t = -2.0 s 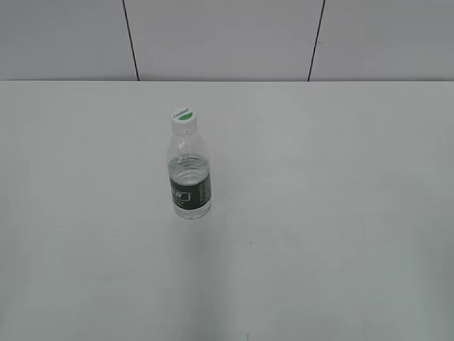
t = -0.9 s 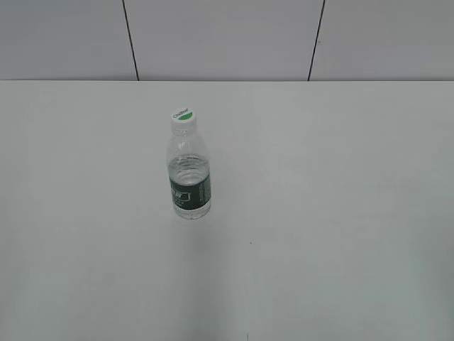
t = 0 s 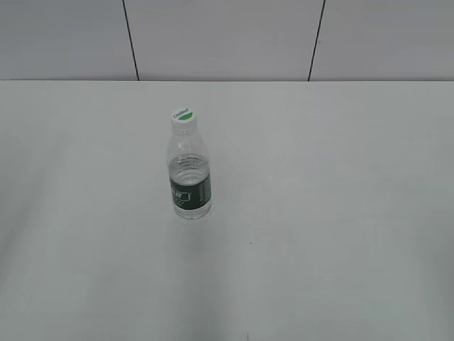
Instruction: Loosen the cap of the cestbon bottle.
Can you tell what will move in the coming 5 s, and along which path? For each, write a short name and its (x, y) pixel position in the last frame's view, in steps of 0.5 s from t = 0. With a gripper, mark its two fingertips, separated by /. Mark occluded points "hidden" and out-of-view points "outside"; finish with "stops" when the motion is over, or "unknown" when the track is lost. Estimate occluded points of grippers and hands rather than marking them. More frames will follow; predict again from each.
clear water bottle with green label: (189, 168) (189, 168) (189, 168) (189, 168) (190, 168) (193, 169) (192, 169) (194, 172) (194, 173) (194, 174) (195, 176)
white and green bottle cap: (184, 118) (184, 118) (184, 118) (184, 118) (185, 118) (190, 119) (188, 119) (189, 122) (189, 123) (189, 124) (190, 127)
robot's left gripper: outside outside/(2, 54) (73, 122)/(101, 135) (124, 166)/(136, 187) (200, 166)/(205, 196) (221, 169)/(226, 201) (211, 170)/(217, 200) (213, 179)/(215, 198) (213, 179)/(215, 199) (213, 180)/(216, 200) (214, 184)/(216, 204)
robot's right gripper: outside outside outside outside outside outside outside outside outside (377, 129)/(399, 110) (242, 103)/(265, 87)

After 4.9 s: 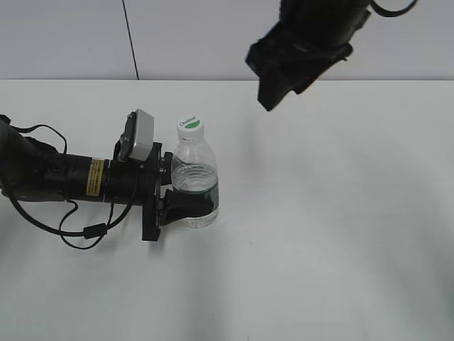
white and green bottle cap: (190, 127) (190, 127) (190, 127) (191, 127) (191, 127) (191, 127) (191, 127) (190, 126) (190, 126) (207, 106) (225, 84)
robot's right gripper: (268, 106)/(291, 90) (183, 114)/(207, 98) (172, 127)/(196, 111) (176, 130)/(195, 118) (176, 131)/(194, 119) (177, 132)/(194, 120) (185, 132)/(188, 114) (190, 132)/(181, 114) (192, 131)/(180, 113) (183, 107)/(187, 89) (184, 92)/(206, 86)

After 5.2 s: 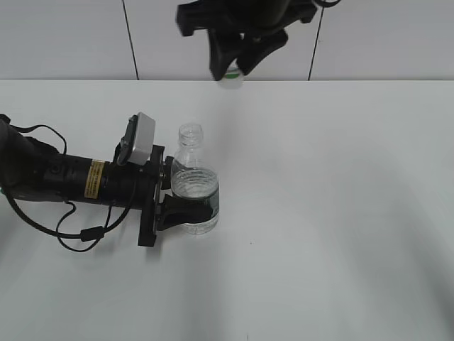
clear water bottle with green label: (195, 181) (196, 169) (204, 157) (212, 156) (212, 155) (209, 154) stops
white and green bottle cap: (231, 77) (328, 122) (342, 182) (331, 190) (329, 188) stops
robot's left gripper: (215, 191)/(215, 212) (214, 180)/(217, 199) (223, 163)/(228, 182) (230, 162)/(235, 180) (229, 161)/(234, 179) (212, 152)/(219, 178) (154, 142)/(159, 168) (45, 70)/(71, 89) outside/(20, 114) outside/(15, 92) outside
robot's right gripper: (217, 76)/(237, 71) (344, 122)/(364, 118) (330, 180)/(347, 177) (317, 189)/(333, 188) (309, 188)/(344, 184) (312, 176)/(346, 172) (313, 179)/(348, 175) (312, 165)/(348, 161) (333, 100)/(371, 91) (412, 80)/outside (443, 106)/outside

